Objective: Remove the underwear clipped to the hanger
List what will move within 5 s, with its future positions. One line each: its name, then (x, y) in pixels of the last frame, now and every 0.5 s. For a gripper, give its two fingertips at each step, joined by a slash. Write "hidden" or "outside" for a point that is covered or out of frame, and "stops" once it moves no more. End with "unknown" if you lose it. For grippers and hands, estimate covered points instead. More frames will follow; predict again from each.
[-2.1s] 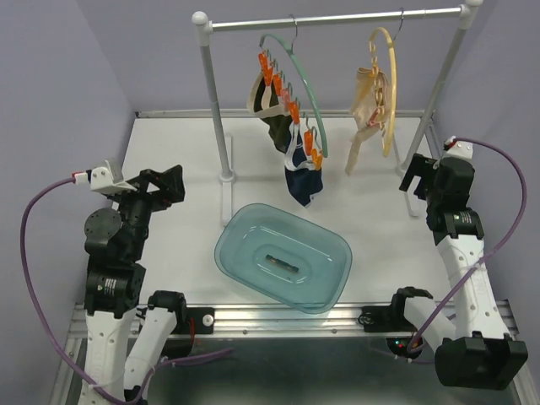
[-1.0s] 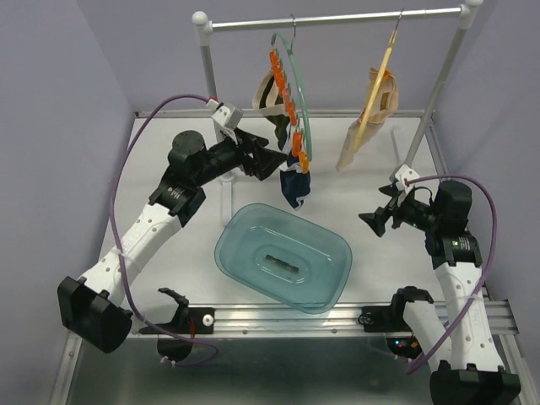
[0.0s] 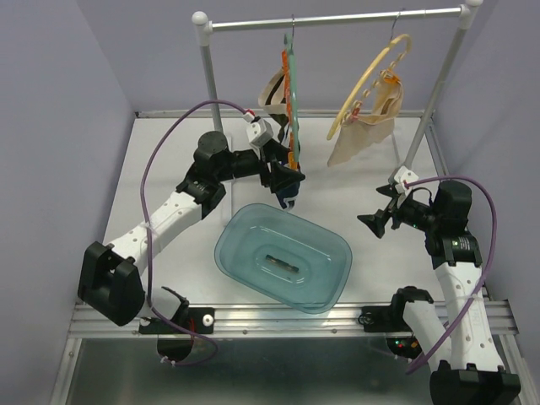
green clip hanger: (291, 90) (291, 92) (290, 95) (291, 92) (293, 94) (292, 92) (292, 91) (293, 92) (297, 87) (299, 86) (301, 85)
navy underwear with white trim: (288, 174) (289, 178) (285, 168) (287, 164) (289, 167) (287, 164) (286, 163) (287, 163) (292, 165) (299, 163) (303, 160)
olive underwear with cream waistband: (278, 105) (281, 106) (280, 112) (277, 107) (278, 110) (276, 107) (276, 108) (275, 109) (273, 115) (271, 118) (276, 114)
yellow clip hanger: (370, 82) (370, 82) (371, 85) (373, 86) (376, 86) (372, 85) (370, 82) (370, 82) (378, 84) (382, 83) (382, 83)
beige underwear: (369, 121) (369, 121) (368, 120) (368, 118) (368, 117) (368, 117) (369, 119) (369, 120) (372, 114) (368, 109) (364, 109)
robot's left gripper: (297, 155)/(305, 176) (304, 164)/(307, 170) (289, 139)/(304, 167) (262, 150)/(283, 176) (232, 160)/(260, 175) (218, 167)/(247, 175) (208, 175)/(237, 181) (215, 173)/(243, 179) (250, 157)/(275, 174) (284, 117)/(305, 133) (295, 100)/(315, 115)
robot's right gripper: (357, 214)/(374, 189) (357, 215)/(374, 189) (356, 216)/(374, 190) (352, 221)/(365, 193) (362, 192)/(374, 158) (317, 167)/(325, 140) (281, 162)/(301, 137) (296, 139)/(310, 131) (330, 125)/(339, 122) (340, 125)/(346, 124) (341, 125)/(347, 124)

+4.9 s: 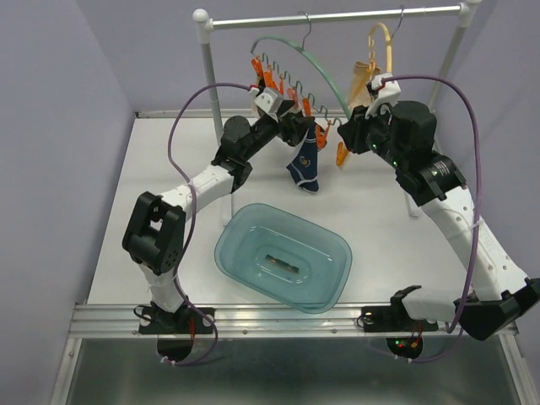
green clip hanger: (301, 85) (302, 85) (304, 85) (307, 89) (312, 89) stops
navy underwear with white trim: (305, 159) (298, 163) (299, 170) (298, 176) (298, 179) (298, 179) (298, 179) (296, 176) (290, 176) (285, 174) (279, 188)
olive underwear with cream waistband: (276, 113) (276, 116) (278, 118) (285, 125) (287, 127) (283, 126) stops
beige underwear: (364, 109) (367, 111) (366, 110) (368, 111) (366, 121) (362, 117) (362, 121) (361, 121) (364, 118) (363, 117) (368, 112)
robot's left gripper: (294, 101)/(314, 117) (301, 94)/(319, 109) (313, 100)/(313, 100) (293, 98)/(313, 115) (260, 127)/(285, 143) (263, 167)/(287, 168) (282, 187)/(303, 185) (287, 184)/(297, 183) (287, 176)/(288, 176) (284, 169)/(284, 169) (274, 186)/(275, 186)
robot's right gripper: (341, 125)/(347, 123) (341, 126)/(347, 124) (342, 126)/(347, 124) (340, 126)/(351, 122) (333, 130)/(363, 116) (361, 130)/(397, 114) (394, 151)/(432, 147) (378, 188)/(411, 187) (374, 196)/(404, 195) stops

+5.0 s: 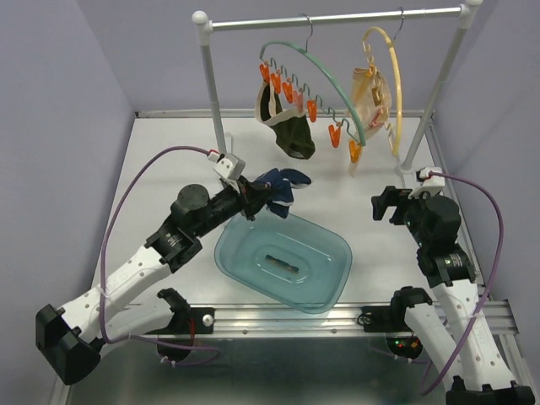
green clip hanger: (312, 89) (310, 91) (310, 93) (308, 94) (306, 95) (302, 97) (298, 98) (305, 95) (312, 95) (310, 88) (312, 83)
navy underwear with white trim: (278, 189) (282, 225) (282, 241) (278, 256) stops
olive underwear with cream waistband: (285, 122) (284, 123) (286, 121) (287, 121) (288, 118) (290, 118) (292, 119) (295, 104) (283, 132) (284, 111) (286, 109)
yellow clip hanger: (385, 86) (381, 86) (375, 86) (370, 84) (370, 82) (370, 83) (370, 84) (372, 85) (375, 86) (376, 82) (379, 82)
robot's left gripper: (274, 189)/(274, 189) (272, 222)/(272, 222) (269, 233)/(273, 236) (252, 225)/(273, 236) (228, 209)/(254, 216) (217, 208)/(242, 211) (212, 210)/(237, 211) (211, 209)/(237, 211) (212, 210)/(238, 211) (213, 208)/(238, 210) (219, 202)/(245, 204)
robot's right gripper: (373, 195)/(403, 195) (371, 196)/(400, 195) (367, 199)/(396, 196) (359, 185)/(385, 166) (349, 131)/(367, 106) (299, 104)/(316, 81) (279, 94)/(306, 79) (294, 91)/(322, 81) (318, 87)/(340, 80) (325, 86)/(328, 85) (331, 71)/(334, 69)

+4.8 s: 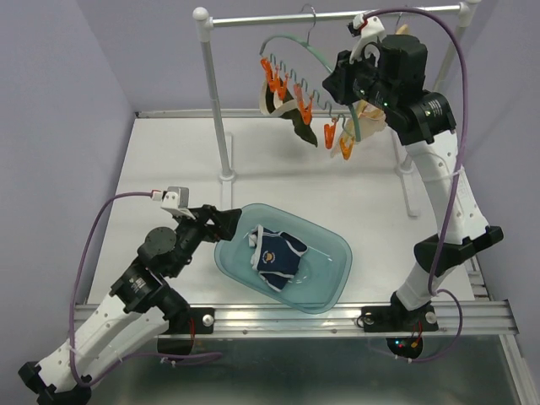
green clip hanger: (310, 85) (313, 80) (318, 98) (327, 134) (329, 154) (326, 158) (326, 157) (328, 155) (332, 153) stops
olive underwear with cream waistband: (288, 106) (285, 113) (284, 131) (289, 160) (292, 176) (290, 179) (295, 189) (301, 195) (302, 193) (303, 193) (304, 197)
yellow clip hanger: (376, 81) (382, 83) (387, 85) (394, 86) (398, 86) (399, 83) (401, 80) (402, 81) (401, 83) (397, 85) (394, 85)
beige underwear: (367, 111) (377, 118) (376, 118) (375, 113) (373, 112) (368, 113) (366, 116) (367, 116) (369, 114) (369, 112) (373, 112)
robot's left gripper: (215, 206)/(241, 208) (221, 196)/(248, 199) (230, 172)/(258, 176) (226, 147)/(253, 153) (245, 141)/(267, 146) (249, 131)/(269, 135) (260, 125)/(262, 126) (238, 123)/(262, 126) (264, 140)/(283, 150) (301, 165)/(315, 174) (307, 158)/(323, 165)
robot's right gripper: (327, 79)/(330, 77) (335, 70)/(338, 68) (341, 96)/(344, 94) (351, 140)/(354, 137) (356, 155)/(359, 152) (354, 159)/(356, 156) (352, 159)/(355, 156) (358, 152)/(361, 150) stops

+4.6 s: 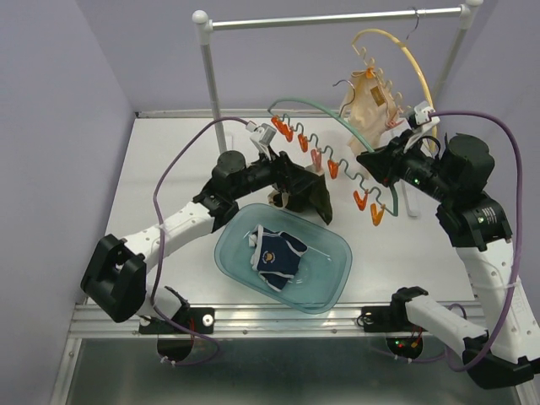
green clip hanger: (333, 152) (334, 152) (335, 153) (336, 153) (336, 151) (331, 145) (319, 110) (312, 91) (308, 78) (320, 82) (326, 85)
olive underwear with cream waistband: (304, 193) (305, 199) (306, 204) (307, 209) stops
yellow clip hanger: (397, 85) (394, 86) (391, 86) (388, 86) (380, 84) (379, 82) (381, 82) (385, 81) (388, 80) (390, 82) (393, 86)
beige underwear: (370, 112) (373, 112) (377, 112) (381, 112) (380, 116) (377, 121) (377, 120) (378, 118) stops
robot's left gripper: (303, 168)/(318, 176) (308, 156)/(324, 162) (311, 152)/(325, 157) (321, 153)/(325, 155) (300, 154)/(316, 164) (264, 170)/(288, 180) (232, 180)/(258, 183) (221, 186)/(247, 186) (221, 189)/(246, 188) (231, 195)/(256, 194) (253, 183)/(279, 189)
robot's right gripper: (358, 154)/(361, 152) (359, 154)/(362, 153) (360, 156)/(362, 154) (360, 156)/(362, 155) (361, 155)/(363, 154) (355, 150)/(358, 148) (347, 108)/(350, 107) (342, 81)/(344, 80) (333, 77)/(335, 78) (338, 81)/(347, 81) (352, 92)/(382, 77)

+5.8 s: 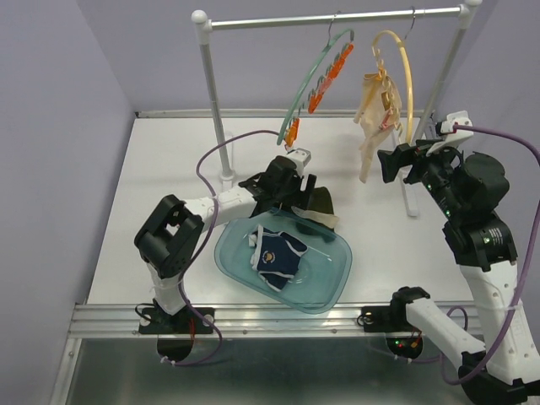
green clip hanger: (317, 82) (329, 90) (326, 87) (334, 87) (330, 85) (329, 86) (332, 87) (324, 89) (323, 89) (321, 89) (325, 88)
olive underwear with cream waistband: (309, 211) (309, 211) (308, 209) (300, 196) (283, 191) (275, 219) (273, 247) stops
robot's left gripper: (288, 190)/(311, 199) (280, 196)/(303, 204) (291, 203)/(293, 204) (297, 169)/(298, 169) (278, 162)/(278, 162) (273, 199)/(273, 200) (258, 208)/(279, 221) (239, 196)/(266, 209) stops
robot's right gripper: (382, 147)/(419, 138) (384, 152)/(419, 148) (388, 152)/(423, 149) (392, 152)/(428, 149) (404, 145)/(440, 148) (430, 122)/(465, 136) (434, 84)/(471, 98) (435, 32)/(483, 33) (406, 56)/(449, 47) (414, 64)/(448, 60) (399, 82)/(419, 80)

